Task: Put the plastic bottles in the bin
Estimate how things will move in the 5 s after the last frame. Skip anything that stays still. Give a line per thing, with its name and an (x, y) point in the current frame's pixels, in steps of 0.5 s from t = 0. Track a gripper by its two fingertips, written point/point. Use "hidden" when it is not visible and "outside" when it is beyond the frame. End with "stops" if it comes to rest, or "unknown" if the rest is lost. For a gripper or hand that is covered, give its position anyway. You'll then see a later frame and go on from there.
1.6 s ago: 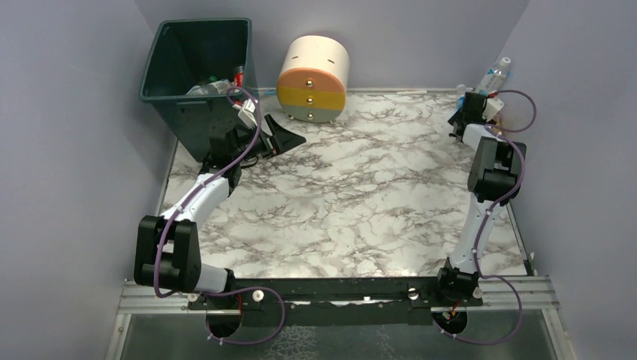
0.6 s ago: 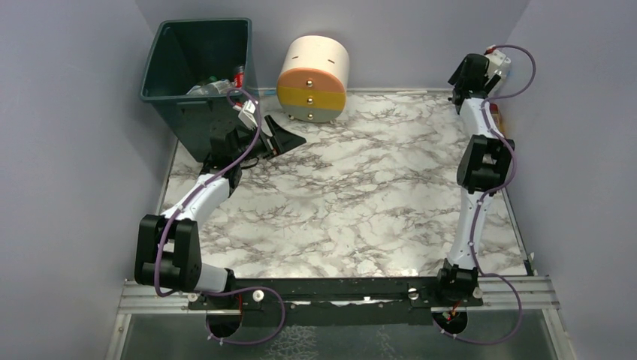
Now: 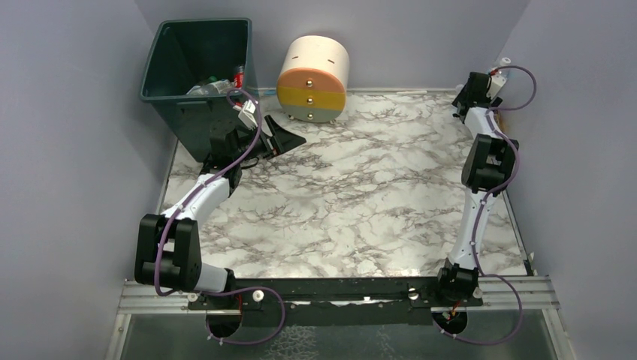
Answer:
clear bottle with blue label: (465, 98) hidden hidden (446, 115) (390, 132) (353, 141) (338, 151) (329, 159) (329, 157) (323, 138) (274, 98)
left gripper: (307, 140)/(268, 114) (307, 140)/(268, 114) (307, 140)/(268, 114) (311, 143)/(272, 116) (323, 150)/(285, 120) (347, 157)/(311, 125) (349, 154)/(315, 124) (348, 152)/(313, 123) (347, 149)/(313, 121) (340, 127)/(306, 103) (283, 76)/(253, 73)
right gripper: (452, 103)/(472, 99) (443, 118)/(464, 110) (435, 133)/(456, 121) (429, 137)/(451, 114) (384, 155)/(410, 131) (353, 167)/(381, 143) (338, 179)/(368, 153) (330, 185)/(360, 158) (329, 184)/(359, 158) (338, 178)/(373, 153) (345, 183)/(380, 158)

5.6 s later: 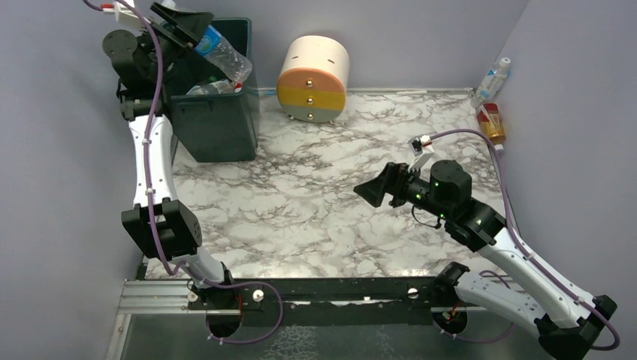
clear bottle with blue label: (215, 49) (219, 58) (223, 68) (228, 77) (230, 83) stops
left gripper: (213, 15)/(189, 38) (221, 23)/(196, 47) (228, 32)/(203, 56) (236, 40)/(209, 66) (257, 61)/(226, 73) (294, 97)/(253, 79) (311, 118)/(270, 89) (318, 132)/(282, 102) stops
right gripper: (353, 189)/(388, 164) (351, 182)/(383, 156) (349, 174)/(377, 148) (347, 167)/(372, 140) (375, 155)/(397, 132) (438, 139)/(458, 124) (467, 137)/(486, 125) (480, 143)/(499, 130) (484, 144)/(503, 132) (482, 147)/(503, 135) (479, 147)/(501, 134)

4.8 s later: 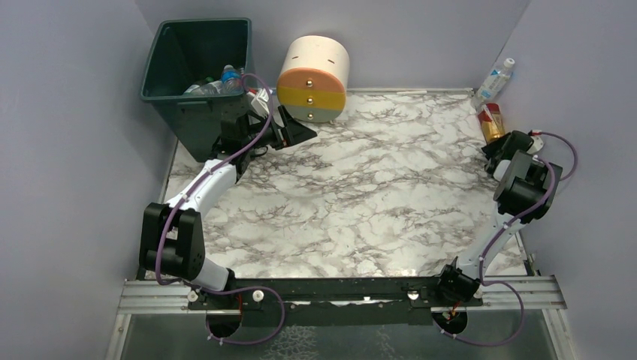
clear bottle with white label: (494, 83) (493, 82) (492, 82) (492, 82) (492, 82) (491, 80) (491, 79) (491, 79) (491, 79) (490, 76) (488, 71)
right gripper: (481, 149)/(503, 136) (477, 144)/(498, 131) (474, 139)/(494, 125) (463, 131)/(483, 119) (451, 122)/(471, 112) (454, 122)/(474, 112) (457, 125)/(477, 113) (461, 131)/(481, 116) (462, 133)/(482, 117) (460, 121)/(482, 104) (456, 100)/(481, 81)

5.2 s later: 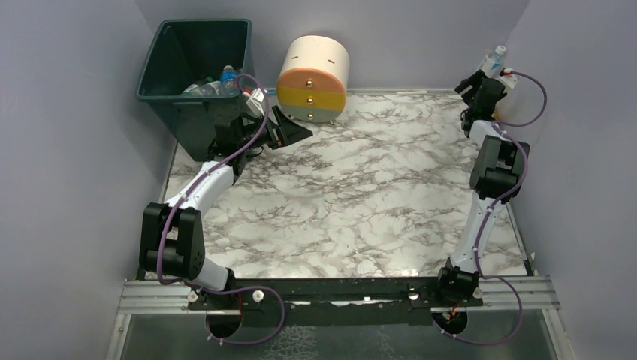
right gripper: (455, 89)/(481, 71) (460, 108)/(483, 91) (469, 122)/(489, 110) (474, 130)/(495, 117) (473, 132)/(494, 117) (471, 133)/(492, 116) (465, 124)/(487, 114) (466, 121)/(485, 104) (474, 131)/(495, 117) stops

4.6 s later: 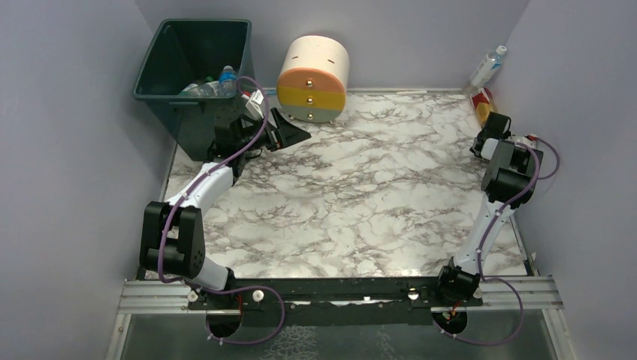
amber bottle with red and gold label: (487, 107) (487, 107) (487, 107) (487, 107) (487, 107) (486, 107) (485, 103) (452, 95) (408, 94) (388, 105) (381, 117)
right gripper: (477, 137)/(498, 122) (473, 129)/(496, 118) (463, 117)/(488, 109) (463, 113)/(486, 102) (465, 119)/(489, 106) (469, 119)/(498, 106) (472, 114)/(502, 101) (440, 100)/(467, 85) (432, 82)/(458, 64) (427, 75)/(452, 60) (408, 82)/(429, 68)

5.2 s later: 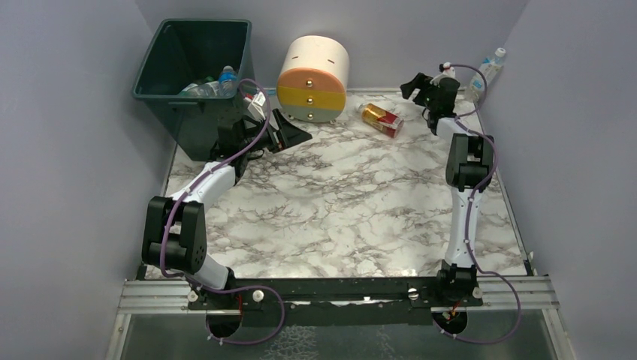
amber bottle with red and gold label: (380, 118) (380, 118) (380, 118) (380, 118) (380, 118) (380, 118) (380, 118) (380, 118) (380, 118) (376, 120) (366, 125)
clear bottle with white label: (486, 75) (486, 75) (484, 75) (484, 71) (474, 68) (438, 73) (411, 87) (405, 91) (393, 91) (382, 95) (378, 97)
left gripper: (312, 136)/(275, 108) (313, 136)/(276, 108) (312, 141)/(278, 113) (314, 146)/(281, 117) (314, 148)/(283, 119) (317, 150)/(287, 121) stops
right gripper: (401, 88)/(421, 73) (446, 60)/(470, 43) (478, 59)/(495, 44) (465, 74)/(489, 62) (450, 84)/(472, 71) (421, 94)/(441, 76) (434, 79)/(458, 64) (423, 76)/(446, 60) (411, 83)/(434, 72) (400, 88)/(426, 77) (398, 81)/(428, 70)

